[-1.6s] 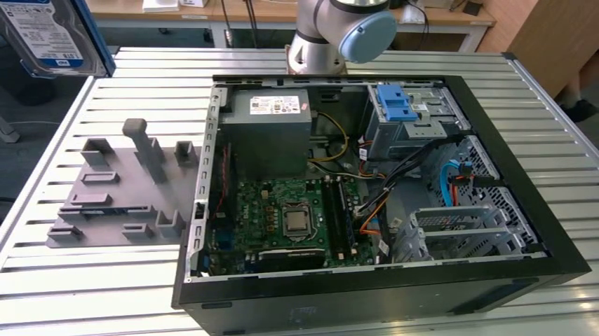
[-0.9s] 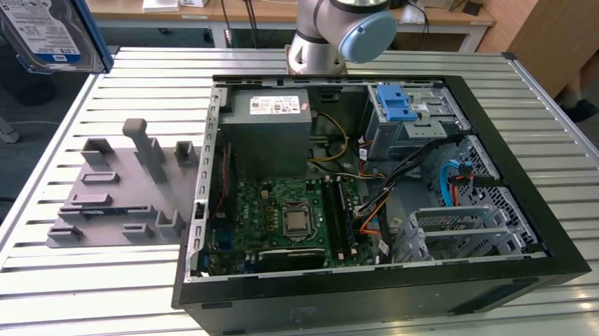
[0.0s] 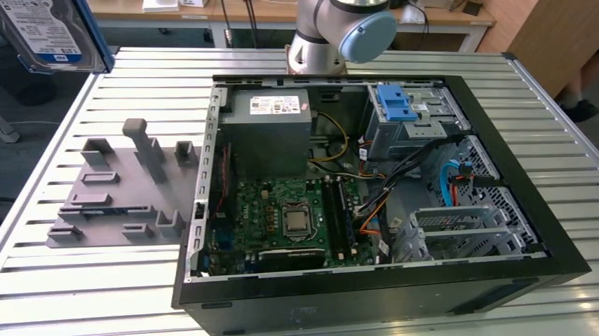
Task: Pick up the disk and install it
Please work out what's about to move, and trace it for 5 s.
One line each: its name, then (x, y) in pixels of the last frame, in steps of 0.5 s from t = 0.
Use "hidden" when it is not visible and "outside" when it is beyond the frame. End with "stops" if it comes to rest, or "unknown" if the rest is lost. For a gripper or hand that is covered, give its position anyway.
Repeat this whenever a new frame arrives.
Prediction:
hard disk in blue caddy: (51, 32) (52, 32) (54, 32) (56, 32) (57, 32) (59, 32) (60, 32) (62, 32) (65, 32) stops

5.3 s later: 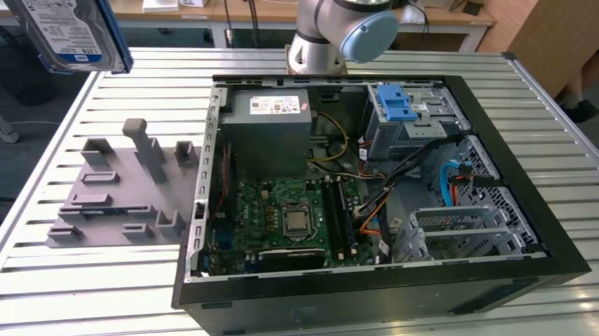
hard disk in blue caddy: (70, 32) (73, 32) (75, 32) (77, 32) (79, 32) (81, 32) (83, 32) (86, 32) (88, 32) stops

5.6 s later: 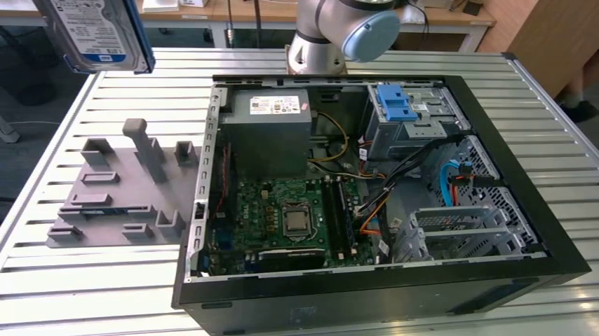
hard disk in blue caddy: (95, 32) (97, 32) (99, 32) (101, 32) (103, 32) (105, 32) (107, 32) (110, 32) (112, 32) (115, 32) (118, 32)

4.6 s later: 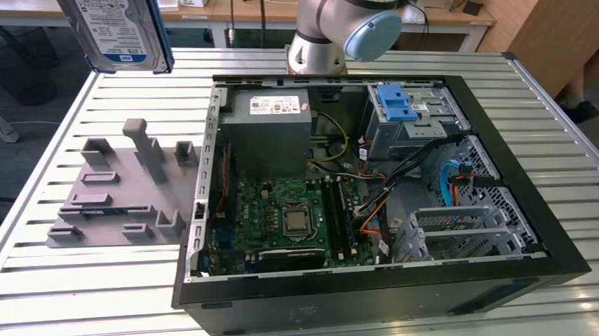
hard disk in blue caddy: (116, 32) (119, 32) (123, 32) (126, 32) (129, 32) (133, 32) (136, 32) (139, 32) (143, 32) (147, 32) (151, 32)

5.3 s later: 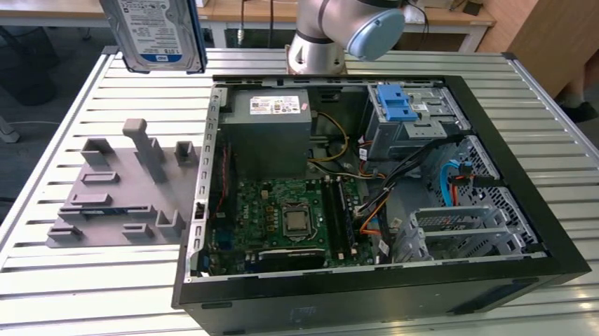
hard disk in blue caddy: (153, 32) (158, 32) (162, 32) (166, 32) (171, 32) (175, 32) (179, 32) (183, 32) (187, 32) (191, 32) (194, 32)

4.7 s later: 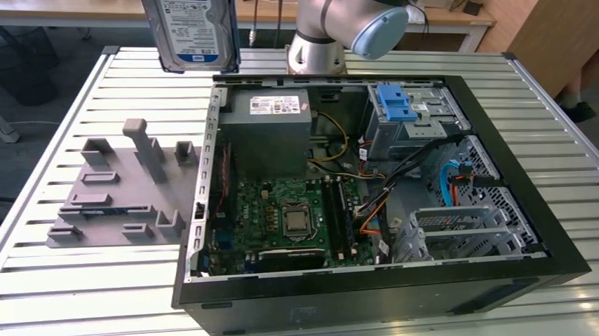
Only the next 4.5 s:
hard disk in blue caddy: (192, 32) (195, 32) (199, 32) (202, 32) (206, 32) (210, 32) (214, 32) (217, 32) (220, 32) (222, 32)

